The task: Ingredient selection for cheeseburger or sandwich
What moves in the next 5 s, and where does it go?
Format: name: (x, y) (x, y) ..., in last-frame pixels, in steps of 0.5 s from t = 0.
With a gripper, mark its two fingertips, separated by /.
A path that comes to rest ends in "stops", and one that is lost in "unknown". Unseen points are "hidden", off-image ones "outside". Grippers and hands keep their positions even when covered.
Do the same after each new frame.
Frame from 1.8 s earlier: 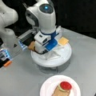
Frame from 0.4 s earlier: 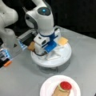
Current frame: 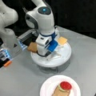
slice of bread: (34, 48) (34, 51) (35, 56) (38, 58) (41, 60) (41, 61) (46, 62) stops
yellow cheese slice: (62, 41) (58, 39) hidden hidden (42, 41) (42, 41) (40, 42) (40, 42) hidden hidden hidden
brown burger patty: hidden (40, 42) (36, 45) (35, 48) (34, 50) (33, 51) (33, 54) (33, 54) hidden hidden hidden
gripper: (47, 54)/(54, 47) (49, 55)/(52, 47) (52, 55)/(51, 47) (56, 54)/(50, 48) (57, 54)/(49, 48) (57, 53)/(50, 48) (56, 53)/(48, 47) (55, 50)/(48, 43) (53, 50)/(49, 42) (45, 53)/(49, 44) (35, 59)/(44, 50)

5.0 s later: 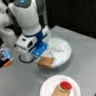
gripper: (35, 59)/(44, 50) (30, 68)/(40, 58) (30, 71)/(40, 60) (32, 71)/(41, 60) (35, 73)/(43, 62) (38, 72)/(44, 61) (38, 70)/(44, 59) (40, 69)/(46, 58) (42, 68)/(48, 57) (41, 69)/(46, 58) (42, 65)/(44, 61)

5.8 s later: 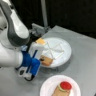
slice of bread: (45, 61) (43, 59) (41, 57) (43, 63) (49, 67) (56, 70) (61, 73) (65, 77) (66, 79) (65, 81) (64, 82)
gripper: (42, 62)/(43, 60) (39, 57)/(40, 55) (37, 57)/(38, 55) (39, 63)/(40, 61) (44, 65)/(45, 63) (53, 70)/(53, 68) (59, 75)/(59, 73) (62, 77)/(63, 75) (63, 80)/(63, 78) (61, 82)/(62, 80) (60, 82)/(61, 80)

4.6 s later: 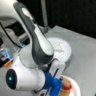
slice of bread: (65, 82) (64, 83) (63, 84) (63, 86) (64, 88) (67, 80) stops
gripper: (61, 82)/(62, 80) (60, 82)/(61, 80) (59, 84)/(60, 82) (59, 85)/(60, 83) (59, 87)/(60, 85) (59, 91)/(62, 84) (57, 94)/(64, 81) (57, 94)/(64, 80) (53, 93)/(61, 79) (56, 84)/(66, 70) (57, 73)/(67, 61)

